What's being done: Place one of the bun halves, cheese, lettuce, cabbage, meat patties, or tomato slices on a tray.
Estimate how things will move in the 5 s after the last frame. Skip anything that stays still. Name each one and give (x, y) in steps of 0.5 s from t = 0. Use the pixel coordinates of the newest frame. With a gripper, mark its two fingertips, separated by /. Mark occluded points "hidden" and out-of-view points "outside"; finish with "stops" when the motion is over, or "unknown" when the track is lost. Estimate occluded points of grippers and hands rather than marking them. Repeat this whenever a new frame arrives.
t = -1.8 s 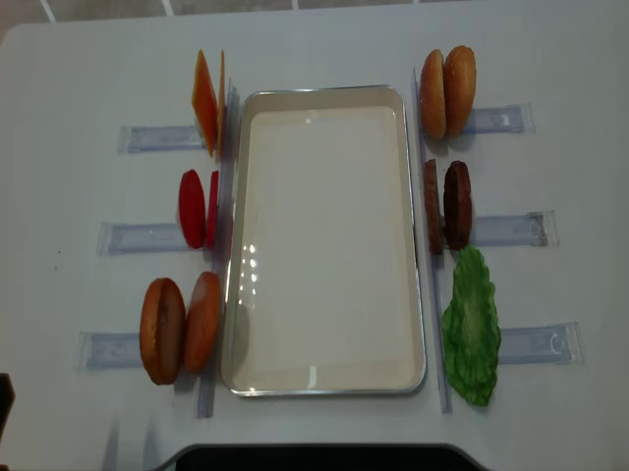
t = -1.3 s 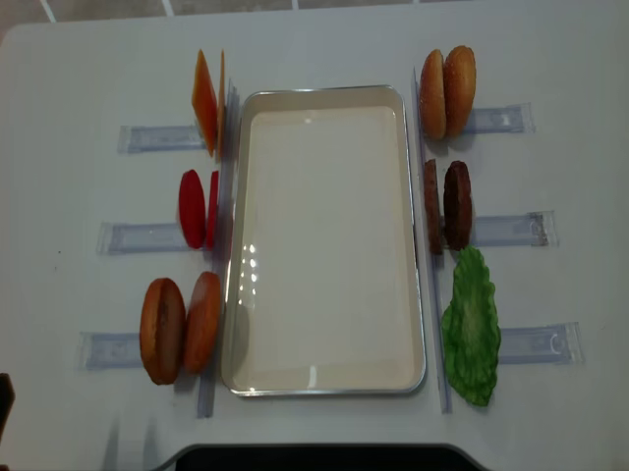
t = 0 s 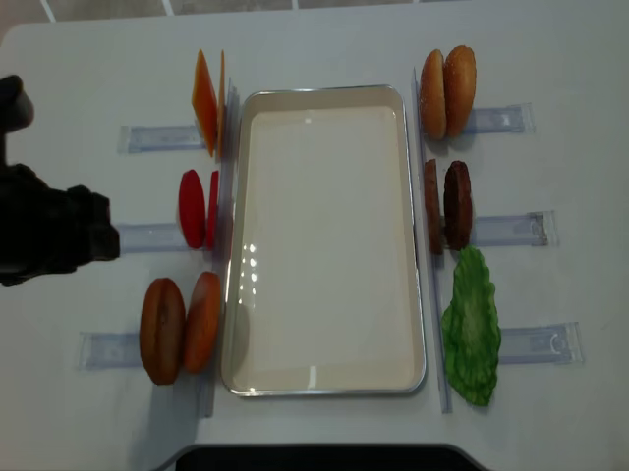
bottom bun half: (202, 323) (202, 323) (202, 323) (224, 304) (274, 263) (323, 221) (328, 218) (326, 221) (324, 220) (324, 210) (329, 217)
black robot gripper: (116, 253)/(71, 267) (188, 282)/(142, 289) (225, 295)/(181, 300) (246, 293)/(209, 293) (286, 254)/(260, 255) (326, 215)/(310, 217) (329, 212)/(313, 215) (326, 214)/(310, 218) (324, 213)/(307, 217) (324, 204)/(307, 209) (329, 210)/(309, 217)

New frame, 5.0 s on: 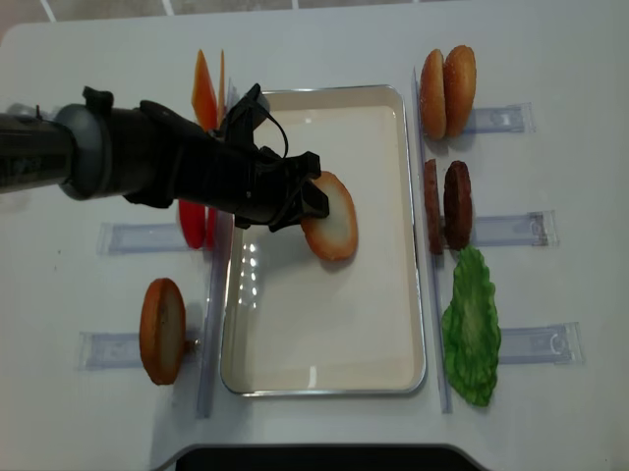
bottom bun half: (329, 216) (327, 224) (322, 235) (319, 243) stops
black robot gripper: (328, 210)/(311, 216) (341, 211)/(296, 234) (323, 228)/(288, 246) (311, 185)/(274, 204) (198, 144)/(159, 153) (116, 115)/(77, 117) outside outside (5, 378)/(8, 455) (11, 377)/(10, 468) (14, 377)/(12, 469)

